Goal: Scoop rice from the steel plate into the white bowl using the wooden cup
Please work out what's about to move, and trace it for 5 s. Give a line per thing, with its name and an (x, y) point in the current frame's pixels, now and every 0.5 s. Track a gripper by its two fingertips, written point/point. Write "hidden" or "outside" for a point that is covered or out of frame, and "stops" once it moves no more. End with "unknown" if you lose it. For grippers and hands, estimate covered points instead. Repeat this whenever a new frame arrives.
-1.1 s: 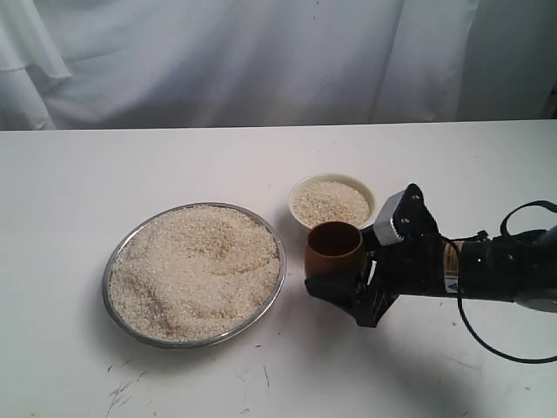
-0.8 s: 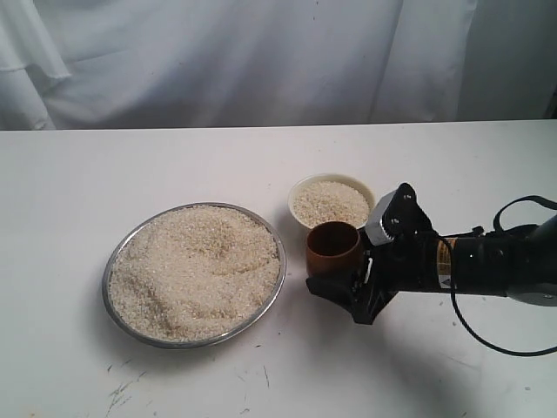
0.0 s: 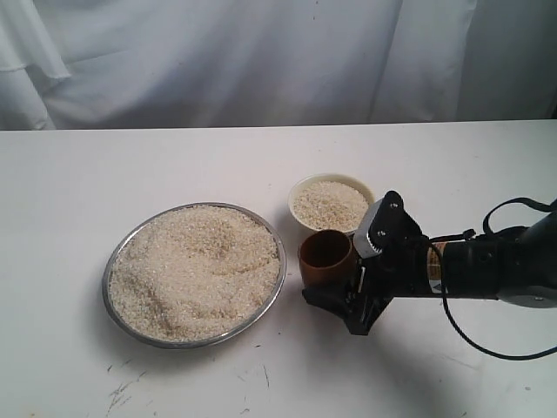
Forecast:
brown wooden cup: (328, 266) (335, 277) stops
robot's right gripper: (307, 294)/(329, 251) (301, 293)/(327, 252) (297, 291)/(323, 251) (293, 242)/(323, 203) (310, 168)/(323, 158) (345, 136)/(345, 136) (335, 130)/(335, 130) (339, 118)/(339, 118) (511, 73)/(511, 73) outside outside

